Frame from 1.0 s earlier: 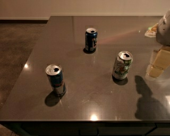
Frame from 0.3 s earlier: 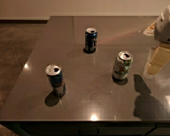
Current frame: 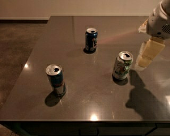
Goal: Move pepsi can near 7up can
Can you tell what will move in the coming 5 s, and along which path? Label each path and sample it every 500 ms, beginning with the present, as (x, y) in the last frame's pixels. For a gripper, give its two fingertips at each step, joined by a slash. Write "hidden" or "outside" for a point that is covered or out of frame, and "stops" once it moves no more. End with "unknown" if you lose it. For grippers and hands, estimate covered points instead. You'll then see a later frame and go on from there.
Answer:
blue pepsi can: (91, 40) (91, 40) (91, 40) (91, 40) (91, 40) (91, 40) (91, 40) (91, 40) (92, 39) (93, 39) (97, 38)
robot gripper: (139, 69)/(138, 61) (125, 57)/(126, 50) (113, 47)/(115, 41) (104, 43)/(106, 38) (99, 40)/(101, 36) (93, 42)/(96, 37) (89, 43)/(92, 38) (87, 42)/(90, 37) (89, 39)/(92, 36) (91, 39)/(93, 35) (95, 38)/(97, 35)

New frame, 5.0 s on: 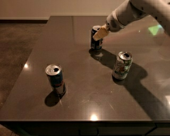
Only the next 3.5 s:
blue pepsi can: (97, 38) (103, 39) (107, 43) (108, 48) (107, 52) (108, 53) (109, 55) (109, 56)
robot gripper: (95, 38)/(97, 35) (102, 39)/(104, 36) (105, 43)/(107, 39) (107, 48)/(109, 44) (106, 52)/(108, 48) (106, 54)/(108, 49) (106, 56)/(108, 49) (105, 58)/(107, 50)

